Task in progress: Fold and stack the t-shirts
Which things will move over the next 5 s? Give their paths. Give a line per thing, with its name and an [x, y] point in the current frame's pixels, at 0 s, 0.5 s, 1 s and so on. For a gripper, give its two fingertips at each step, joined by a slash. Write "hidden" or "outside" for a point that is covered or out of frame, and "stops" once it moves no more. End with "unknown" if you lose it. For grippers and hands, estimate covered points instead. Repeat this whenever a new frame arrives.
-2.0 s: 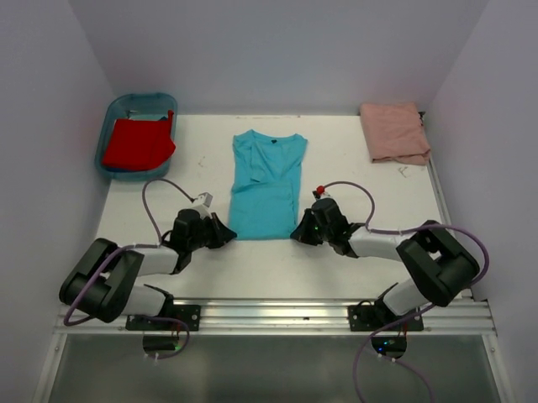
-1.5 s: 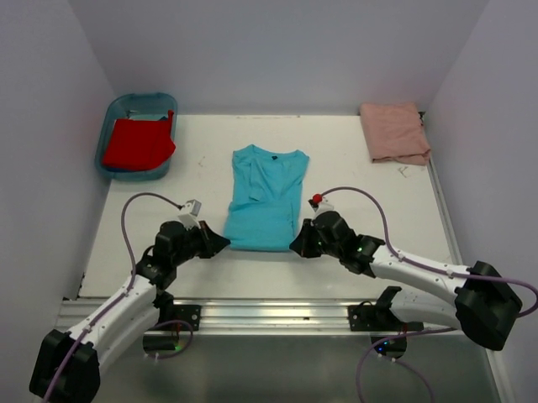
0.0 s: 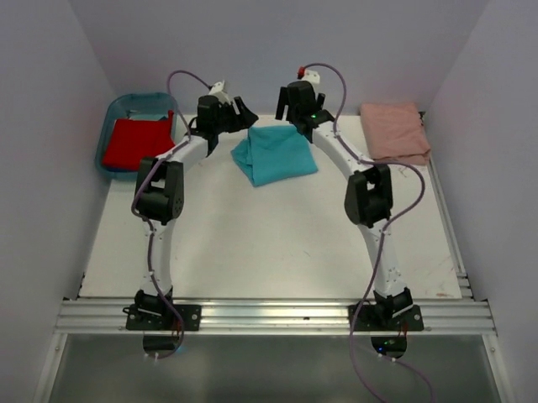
turquoise t-shirt: [276, 155] [276, 156] [276, 156] [277, 168] [275, 194] [268, 222] stops
robot's left gripper: [243, 121]/[257, 118] [231, 121]/[248, 116] [235, 153]/[253, 148] [237, 173]/[254, 169] [232, 190]/[249, 185] [230, 190]/[247, 187] [246, 179]/[260, 179] [258, 178]/[269, 180] [261, 184]/[269, 186] [260, 189]/[266, 191] [262, 193]/[262, 193]
robot's right gripper: [283, 112]/[308, 115] [295, 145]/[320, 148] [294, 148]/[294, 148] [288, 164]/[288, 164] [274, 214]/[274, 214] [272, 224]/[280, 223] [290, 188]/[305, 189] [307, 204]/[320, 205] [311, 207]/[324, 209] [310, 207]/[321, 209] [309, 203]/[309, 203]

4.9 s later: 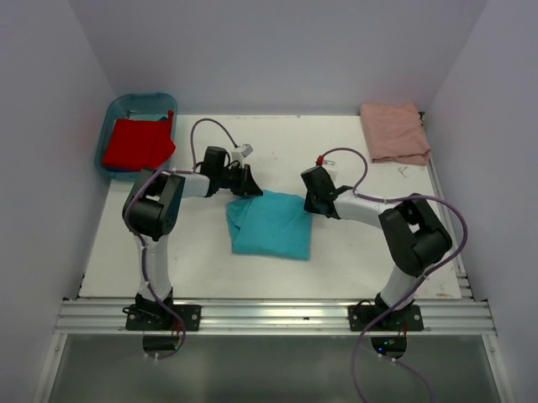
turquoise t-shirt: [270, 224] [270, 222] [272, 220] [271, 226] [268, 228] [265, 229] [265, 228] [265, 221] [262, 212] stops
robot's left gripper: [262, 193]/[262, 193] [262, 193]/[262, 193] [268, 184]/[268, 184] [252, 208]/[252, 208] [246, 203]/[246, 203] [240, 211]/[240, 211] [241, 216]/[241, 216] [238, 190]/[238, 190] [230, 187]/[230, 187] [217, 173]/[237, 171] [232, 177]/[245, 178]
robot's right gripper: [311, 205]/[312, 206] [310, 203]/[310, 203] [316, 201]/[317, 201] [313, 202]/[314, 202] [303, 195]/[304, 195] [299, 201]/[299, 201] [289, 203]/[289, 203] [285, 182]/[285, 182] [279, 181]/[280, 181] [271, 179]/[295, 178] [284, 175]/[311, 176]

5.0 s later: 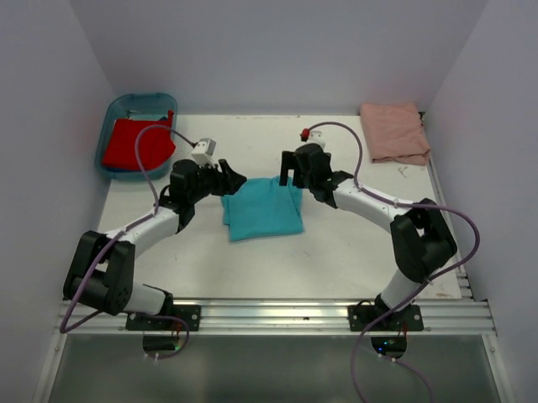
turquoise t-shirt: [261, 208] [261, 208] [261, 208] [260, 208] [274, 197] [319, 161] [361, 111] [392, 90] [401, 96] [392, 118] [389, 121]
robot's left gripper: [232, 177]/[245, 178] [252, 200]/[252, 200] [250, 212]/[250, 212] [252, 211]/[252, 211] [248, 207]/[248, 207] [235, 183]/[236, 183] [232, 210]/[232, 210] [234, 214]/[234, 214] [240, 220]/[240, 220] stops
robot's right gripper: [284, 176]/[311, 176] [292, 209]/[315, 212] [276, 201]/[294, 207] [270, 208]/[272, 208] [279, 204]/[281, 204] [322, 151]/[323, 153] [367, 100]/[367, 102] [396, 82]/[396, 83] [393, 108]/[394, 109] [389, 127]/[389, 128] [393, 116]/[393, 117]

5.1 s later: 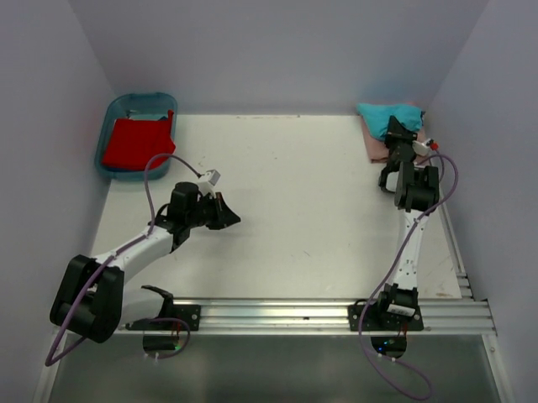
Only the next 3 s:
turquoise t-shirt: [389, 120] [392, 103] [397, 89] [387, 115] [384, 124] [383, 132] [383, 134]
robot's left gripper: [240, 219]/[240, 219] [240, 221]/[240, 221] [240, 221]/[240, 221] [239, 219]/[239, 219] [239, 220]/[239, 220] [238, 222]/[238, 222] [224, 202]/[241, 204]
robot's right gripper: [391, 118]/[391, 120] [392, 94]/[392, 95] [405, 60]/[405, 61] [384, 120]/[384, 122] [389, 109]/[390, 125] [397, 94]/[399, 116] [319, 141]/[341, 148]

